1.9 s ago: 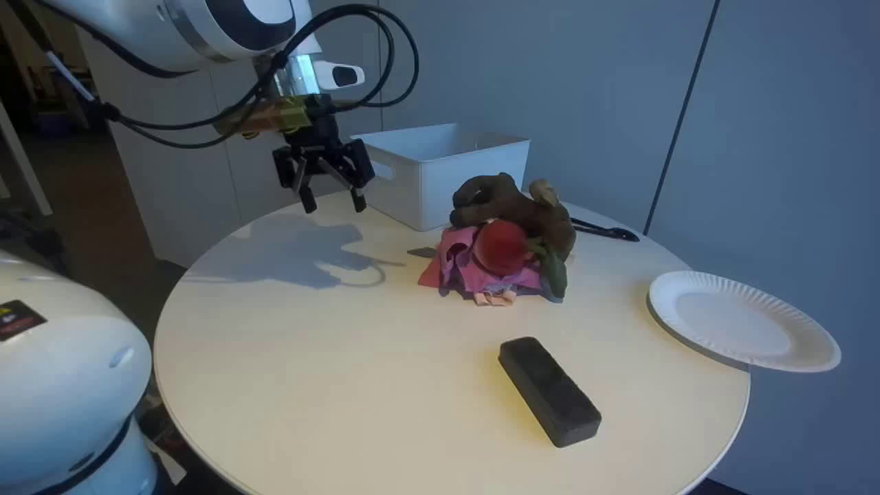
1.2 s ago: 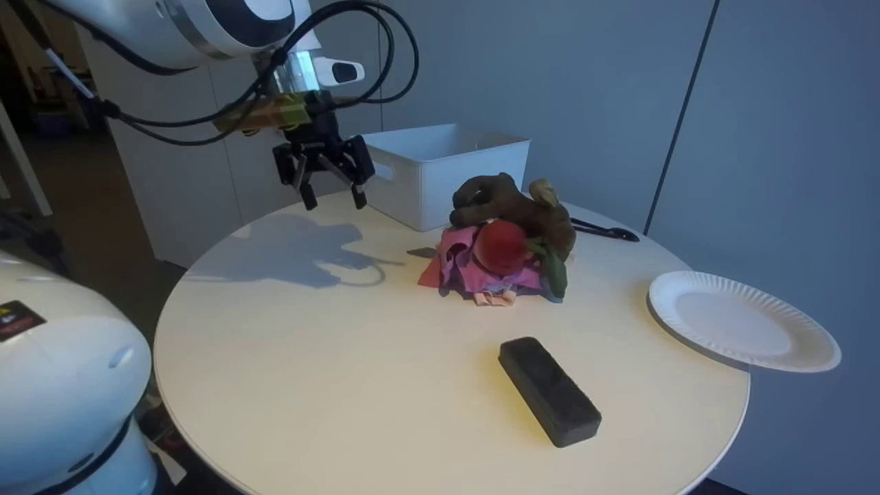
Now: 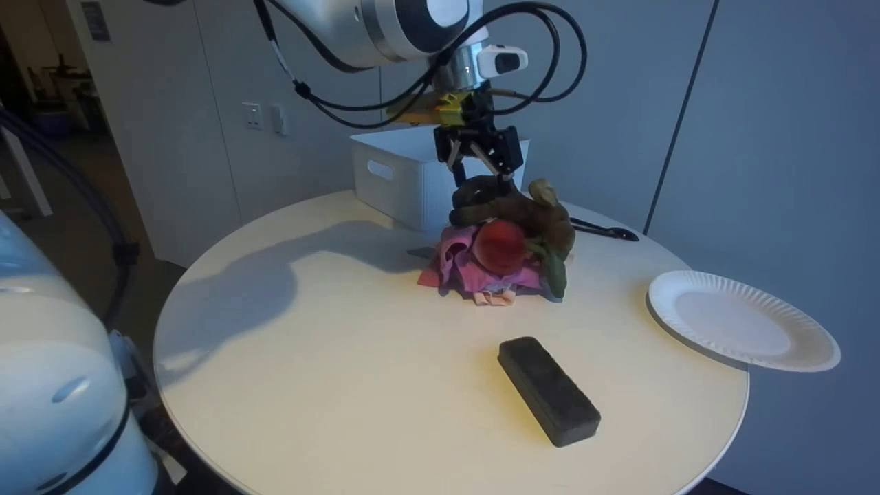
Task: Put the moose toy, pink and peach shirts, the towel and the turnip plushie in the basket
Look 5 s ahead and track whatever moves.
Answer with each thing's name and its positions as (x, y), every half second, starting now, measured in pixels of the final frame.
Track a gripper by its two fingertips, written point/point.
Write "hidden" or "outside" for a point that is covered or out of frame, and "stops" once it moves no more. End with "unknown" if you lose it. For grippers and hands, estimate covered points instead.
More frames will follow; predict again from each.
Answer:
brown moose toy: (516, 214) (529, 229) (509, 178) (488, 122) (446, 124) (417, 128) hidden hidden hidden hidden hidden
gripper: (505, 193)/(464, 186) (524, 221)/(497, 214) (518, 202)/(511, 200) (478, 103)/(474, 103) (396, 63)/(392, 64) (421, 130)/(415, 131) (438, 92)/(409, 98) (493, 66)/(450, 74) (475, 188)/(435, 178) (461, 261)/(424, 236) (447, 269)/(428, 249)

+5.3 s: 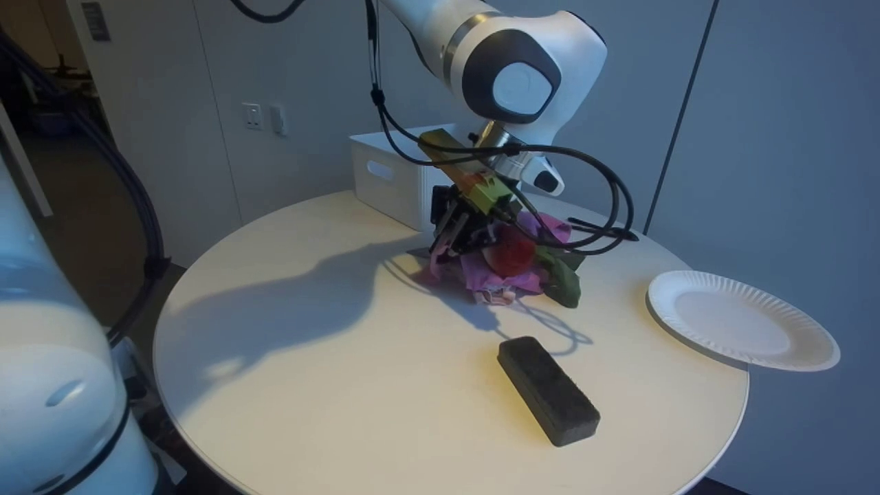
pink shirt: (492, 250) (490, 243) (472, 183) (453, 162) (435, 141) (417, 117) (400, 88) (456, 105) (466, 134) (448, 148) (437, 154)
red turnip plushie with green leaves: (529, 258) (529, 259) (527, 296) (524, 297) stops
gripper: (441, 265)/(434, 256) (443, 237)/(440, 233) (428, 126)/(422, 123) (394, 49)/(388, 48) (411, 21)/(405, 23) outside/(393, 2) outside (491, 38)/(488, 40) (465, 120)/(462, 122) (417, 160)/(408, 163) (433, 80)/(399, 93)

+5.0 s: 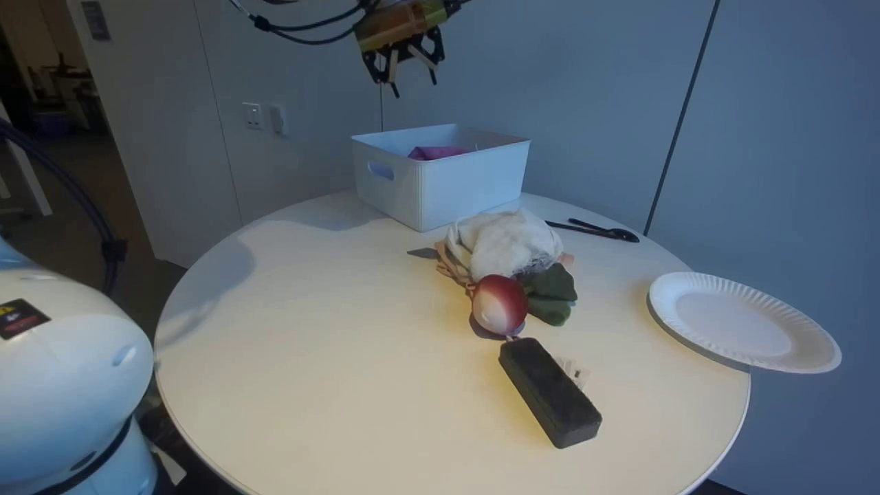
white towel: (505, 243) (505, 243) (505, 243) (505, 243) (505, 243) (509, 239) (513, 235) (518, 230) (518, 184) (483, 90) (425, 40)
peach shirt: (498, 261) (498, 261) (498, 261) (498, 261) (498, 261) (503, 260) (509, 258) (515, 256) (506, 229) (455, 167) (401, 118)
gripper: (433, 80)/(399, 93) (487, 67)/(437, 80) (478, 182)/(432, 182) (470, 228)/(427, 222) (474, 242)/(434, 228) (487, 256)/(457, 245) (478, 240)/(472, 237) (482, 235)/(479, 233) (500, 157)/(496, 156) (471, 47)/(466, 48) outside

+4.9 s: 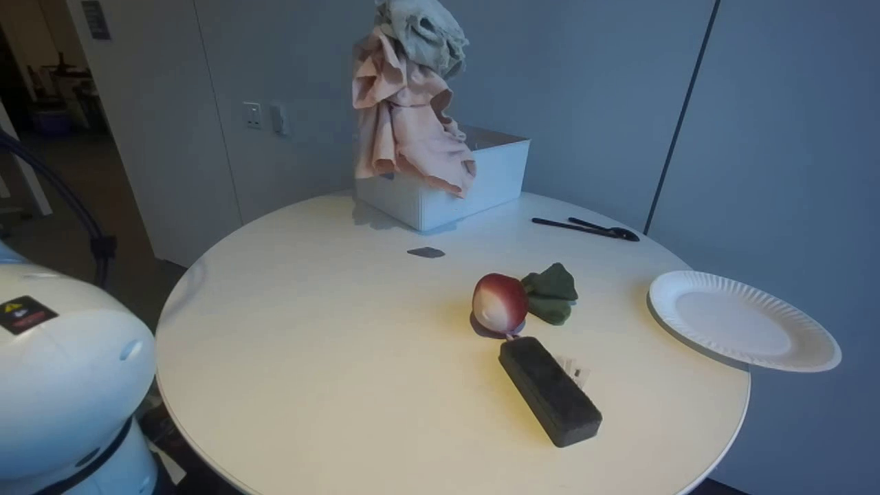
white towel: (422, 32) (431, 65) (500, 121) (479, 144) stops
peach shirt: (406, 120) (388, 112) (437, 140) (439, 156) stops
gripper: outside (402, 30)/(399, 32) (483, 97)/(480, 99) (458, 161)/(456, 162) (460, 135)/(442, 145) (468, 43)/(430, 64) (518, 49)/(468, 65) (534, 130)/(482, 131) (512, 165)/(466, 160) (492, 182)/(450, 174) (492, 210)/(451, 200)

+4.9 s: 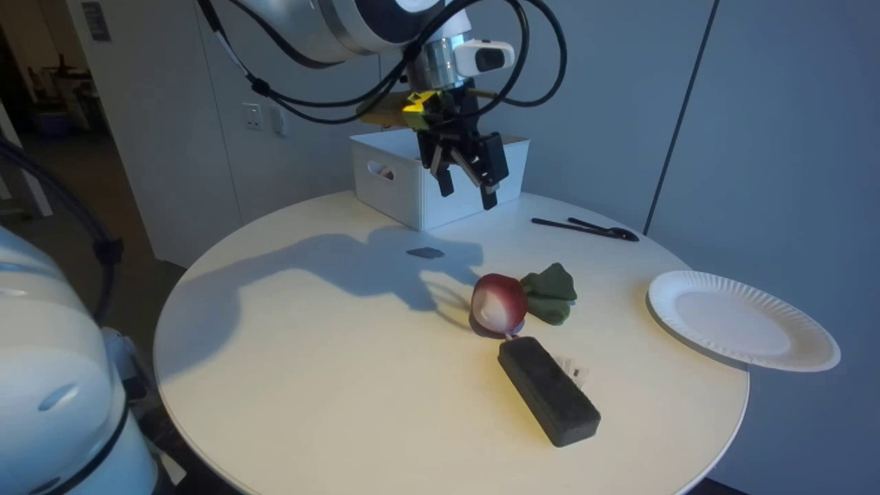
gripper: (491, 206)/(450, 196) (486, 224)/(448, 213) (512, 241)/(474, 231) (549, 243)/(510, 237) (560, 231)/(539, 228) (567, 240)/(539, 235) (560, 241)/(535, 234) (559, 227)/(524, 216) (579, 244)/(545, 232) (607, 216)/(573, 213) (580, 221)/(544, 223)

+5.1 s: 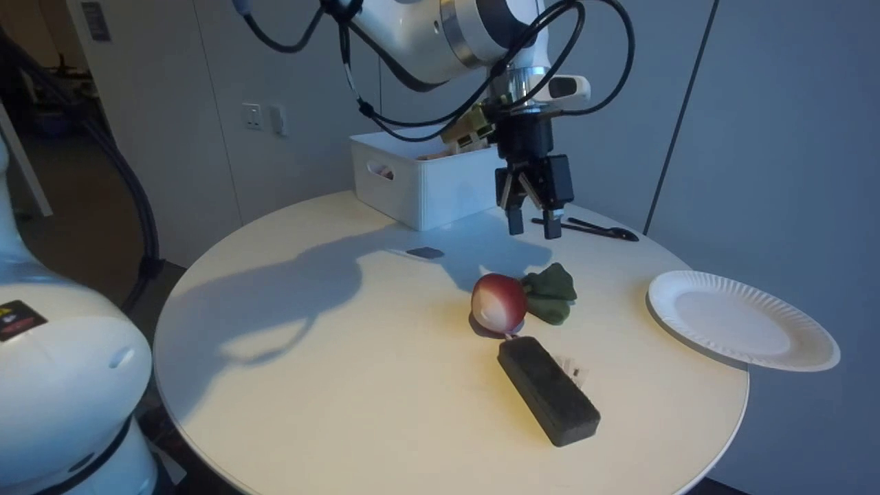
red turnip plushie with green leaves: (520, 300) (520, 300) (523, 300) (525, 298) (531, 288) (504, 221) (460, 154) (417, 104) (423, 138) (418, 134) (416, 158)
gripper: (556, 236)/(521, 234) (483, 318)/(455, 296) (499, 337)/(463, 313) (520, 325)/(482, 311) (516, 324)/(502, 319) (518, 234)/(518, 234) (481, 157)/(480, 157) (433, 95)/(432, 96) (438, 149)/(433, 151) (433, 112)/(410, 124) (439, 75)/(403, 90)

